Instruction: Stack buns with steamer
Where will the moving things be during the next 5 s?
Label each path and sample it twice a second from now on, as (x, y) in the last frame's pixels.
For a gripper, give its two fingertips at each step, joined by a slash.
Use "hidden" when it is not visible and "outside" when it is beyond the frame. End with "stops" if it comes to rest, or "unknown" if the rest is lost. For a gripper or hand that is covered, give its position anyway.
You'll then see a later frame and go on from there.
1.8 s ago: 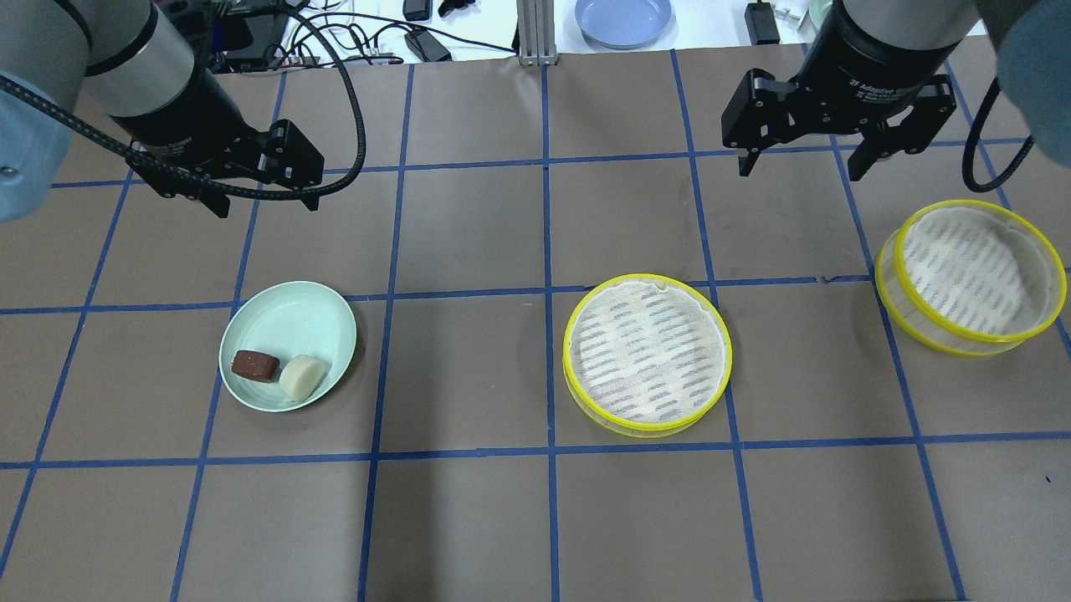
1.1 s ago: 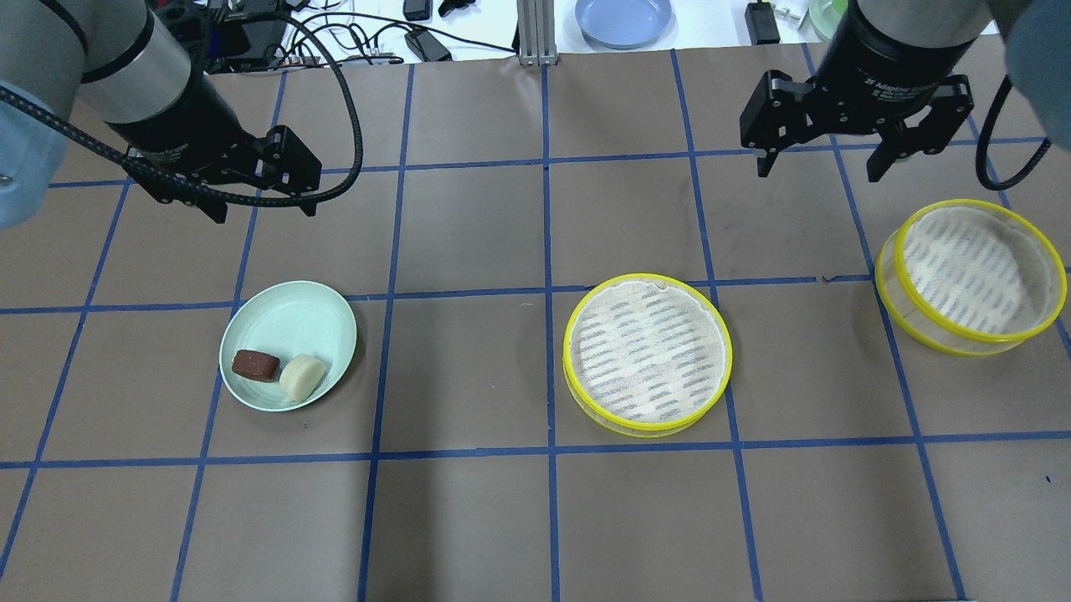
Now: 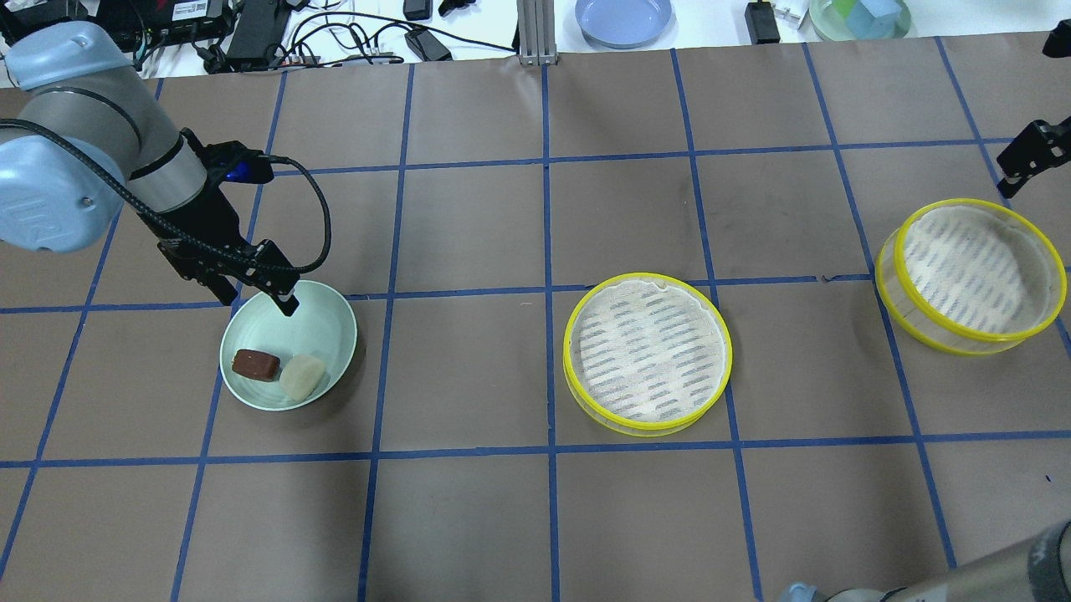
white bun: (301, 376) (301, 376) (301, 376) (298, 378) (297, 379) (310, 336) (354, 289) (486, 288) (582, 307) (597, 342) (588, 353)
yellow-rimmed steamer tray: (971, 278) (971, 278) (971, 278) (977, 284) (976, 271) (942, 260) (897, 254) (873, 270) (861, 283) (854, 288) (837, 293)
robot's left gripper: (235, 303)/(292, 312) (264, 337)/(310, 351) (282, 350)/(324, 363) (287, 360)/(327, 372) (291, 368)/(308, 374) (302, 341)/(307, 342) (350, 282)/(354, 282) (489, 271)/(493, 270) (583, 296)/(587, 294) (592, 339)/(596, 338) (586, 349)/(617, 340)
robot's right gripper: (1005, 193)/outside (1025, 237)/outside (1025, 263)/(1060, 254) (1040, 263)/(1045, 261) (1049, 247)/(1054, 245) (1016, 234)/(1021, 232) (970, 236)/(976, 234) (944, 267)/(951, 267) (943, 275)/(950, 274) (939, 278)/(945, 278) (914, 288)/(920, 287)

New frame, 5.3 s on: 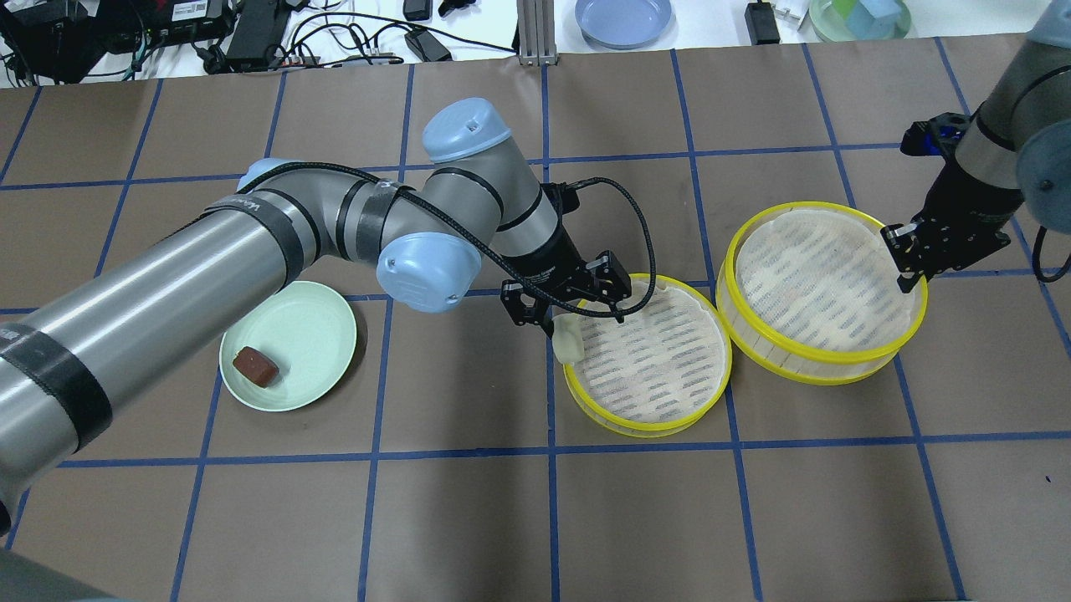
white bun: (567, 339) (615, 333) (612, 338) (588, 343) (591, 344) hidden hidden hidden hidden hidden hidden
brown bun: (254, 366) (254, 366) (254, 366) (254, 366) (254, 366) (254, 366) (254, 366) (255, 367) (258, 370) (263, 370) (279, 348)
yellow-rimmed steamer tray: (822, 293) (816, 294) (796, 290) (720, 298) (683, 314) (671, 328) (665, 334) (653, 334) stops
robot's left gripper: (560, 335)/(618, 320) (561, 335)/(622, 317) (480, 272)/(543, 255) (303, 241)/(370, 236) (210, 286)/(269, 294) (225, 333)/(273, 344) (238, 340)/(283, 350) (244, 345)/(290, 356) (250, 353)/(287, 361) (270, 356)/(275, 357) (288, 335)/(290, 335)
robot's right gripper: (903, 288)/(909, 287) (900, 290)/(906, 290) (878, 288)/(884, 288) (798, 297)/(805, 298) (763, 312)/(769, 312) (750, 324)/(756, 324) (748, 326)/(754, 326) (727, 327)/(733, 327) (730, 326)/(736, 325) (735, 326)/(741, 325) (728, 323)/(748, 321)

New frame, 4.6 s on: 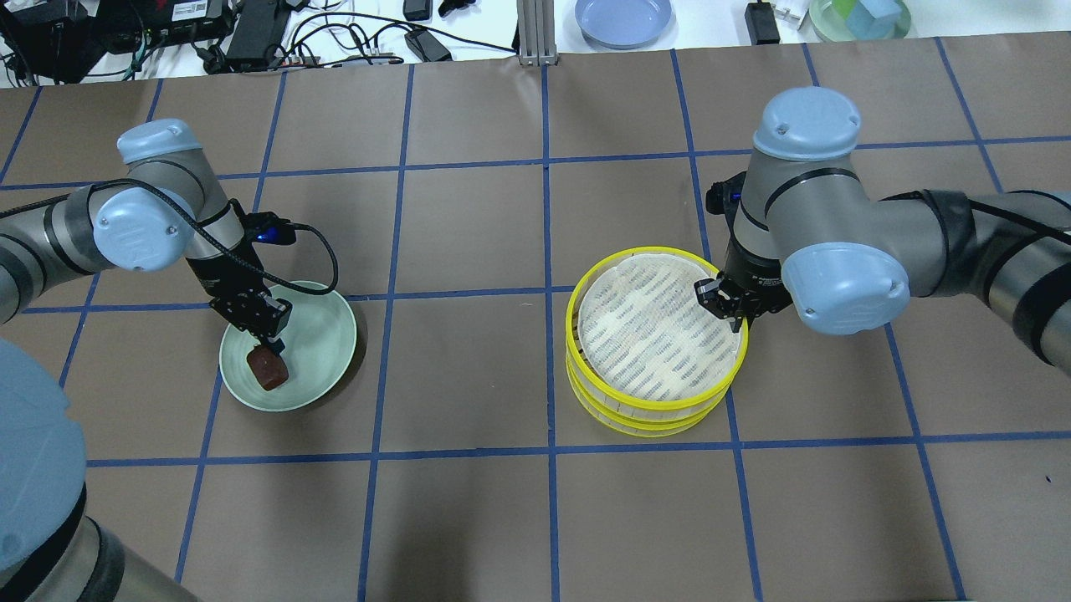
brown bun: (268, 366) (282, 338) (287, 298) (315, 269) (375, 262) (458, 263) (543, 274) (594, 297) (614, 305) stops
robot's left gripper: (276, 352)/(279, 352) (291, 324)/(293, 324) (281, 282)/(283, 282) (319, 251)/(321, 250) (381, 241)/(383, 241) (450, 243)/(453, 242) (541, 258)/(543, 257) (590, 281)/(592, 280) (601, 296)/(617, 287) (543, 269)/(606, 233) (424, 222)/(497, 202)
robot's right gripper: (734, 327)/(741, 326) (717, 317)/(760, 313) (708, 312)/(768, 306) (735, 320)/(742, 320) (735, 317)/(741, 316) (734, 313)/(739, 312) (733, 314)/(738, 313) (733, 316)/(738, 315) (728, 322)/(745, 319) (705, 317)/(770, 305) (713, 226)/(789, 218)

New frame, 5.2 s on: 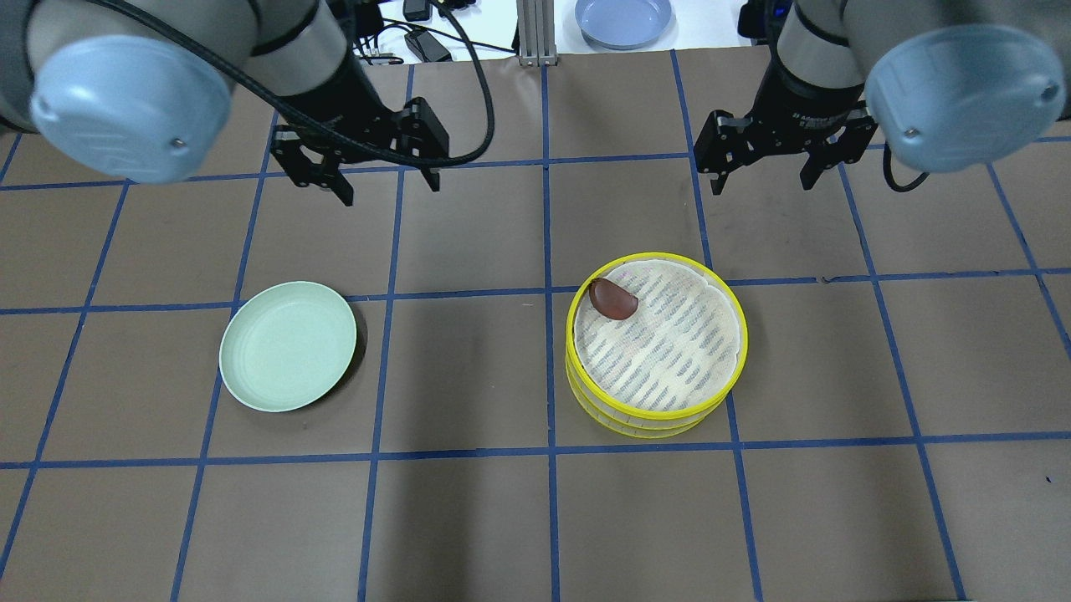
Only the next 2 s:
robot's left gripper: (357, 200)/(435, 186) (198, 174)/(288, 173) (146, 185)/(243, 186) (153, 195)/(249, 196) (161, 201)/(254, 202)
robot's right gripper: (718, 189)/(800, 185) (740, 138)/(834, 137) (749, 166)/(834, 169) stops

